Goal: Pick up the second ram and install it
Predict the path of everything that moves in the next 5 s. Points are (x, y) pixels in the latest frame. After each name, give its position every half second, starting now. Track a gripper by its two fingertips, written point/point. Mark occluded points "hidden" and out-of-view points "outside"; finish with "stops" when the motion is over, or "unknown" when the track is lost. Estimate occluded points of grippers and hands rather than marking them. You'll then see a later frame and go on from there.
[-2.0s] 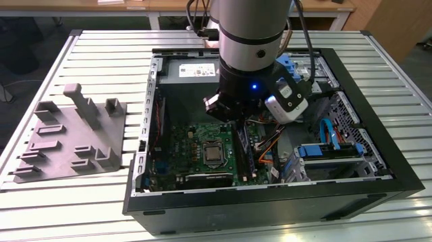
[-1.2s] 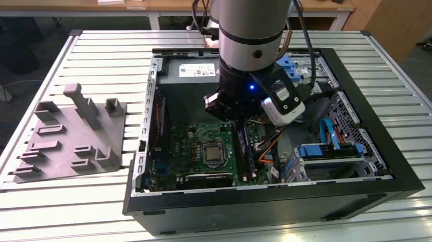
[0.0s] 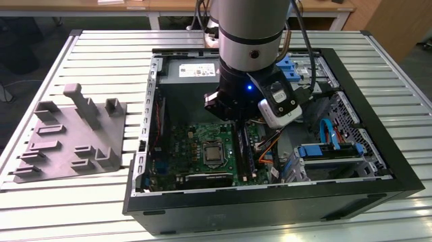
RAM stick: (240, 127) (240, 128) (241, 128) (242, 129) (244, 130) (244, 131) (244, 133) stops
gripper: (242, 130)/(240, 130) (242, 130)/(240, 130) (242, 130)/(240, 130) (245, 131)/(243, 131) (246, 131)/(245, 131) (247, 132)/(245, 133) (246, 135)/(245, 135) stops

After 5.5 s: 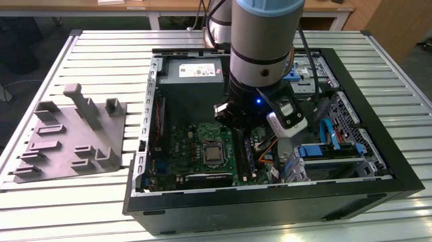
RAM stick: (246, 136) (247, 136) (248, 136) (248, 137) (249, 138) (249, 139) (248, 140) (247, 141) (246, 142) stops
gripper: (249, 137)/(247, 137) (249, 137)/(247, 137) (250, 138)/(248, 138) (251, 138)/(250, 138) (253, 138)/(251, 139) (252, 140)/(250, 140) (252, 141)/(250, 142) (251, 142)/(249, 143) (249, 144)/(247, 144) stops

